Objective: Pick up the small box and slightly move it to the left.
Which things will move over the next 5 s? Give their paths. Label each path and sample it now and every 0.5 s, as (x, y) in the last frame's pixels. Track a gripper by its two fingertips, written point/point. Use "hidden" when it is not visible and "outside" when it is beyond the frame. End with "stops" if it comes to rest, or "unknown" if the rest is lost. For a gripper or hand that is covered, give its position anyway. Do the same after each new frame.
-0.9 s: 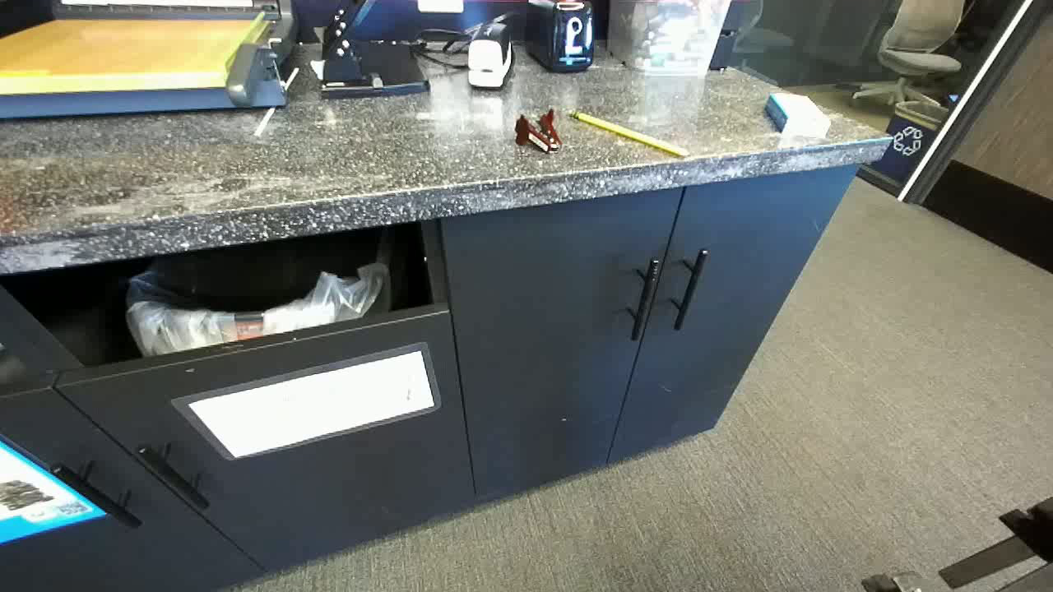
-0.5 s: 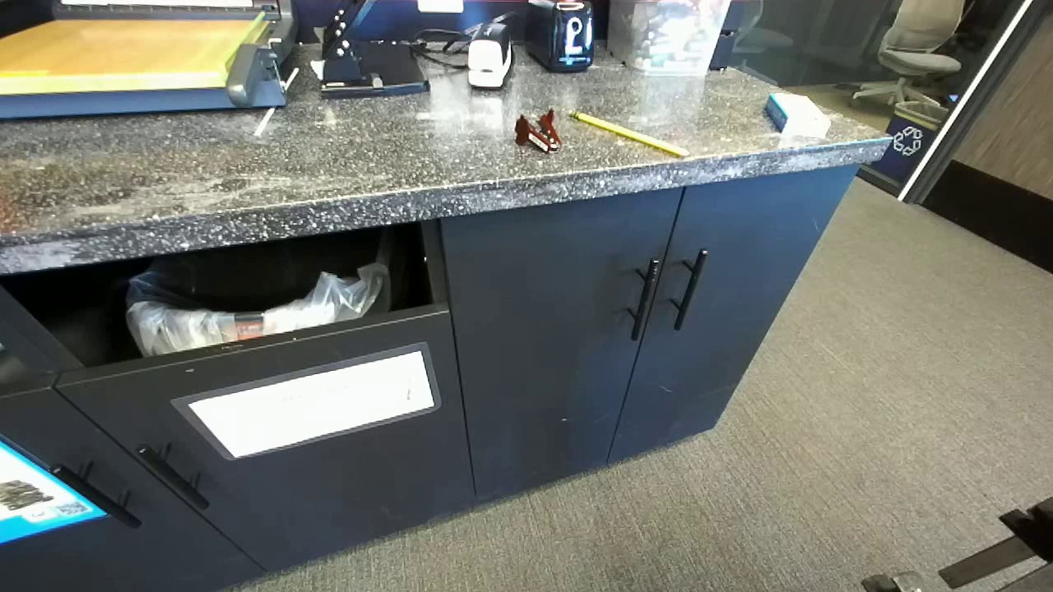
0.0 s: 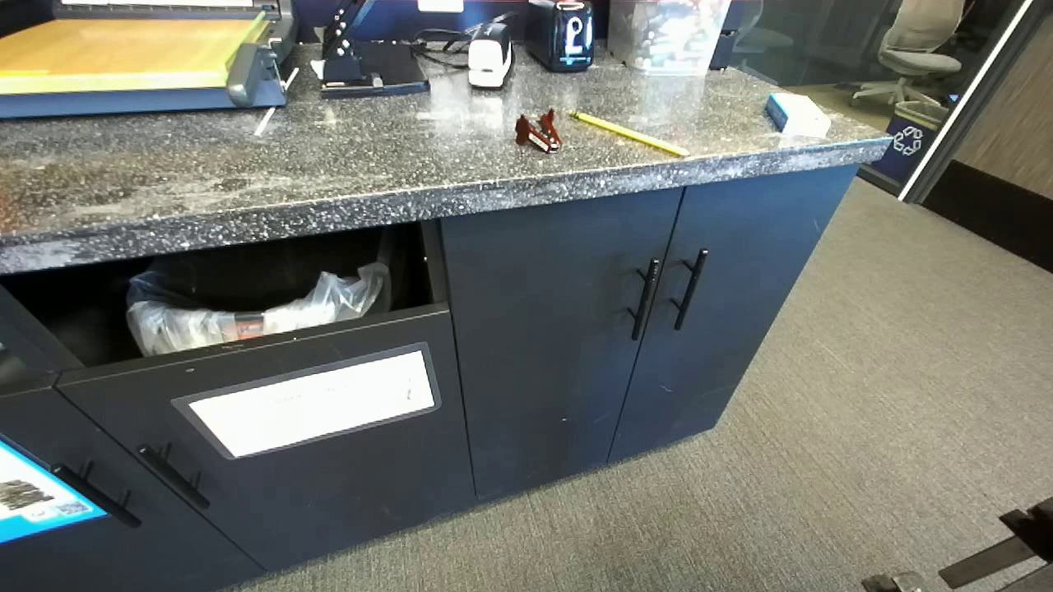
small blue and white box: (798, 115) (798, 115) (798, 115) (798, 115) (798, 115) (796, 112) (793, 107) (762, 84) (680, 64) (662, 103) (666, 118)
black robot gripper: outside outside outside (852, 47)/(926, 52) (807, 87)/(877, 90) (792, 102)/(851, 101) (781, 114)/(828, 108) (745, 98)/(786, 91) (666, 79)/(709, 72) (648, 116)/(690, 108) (650, 135)/(701, 130)

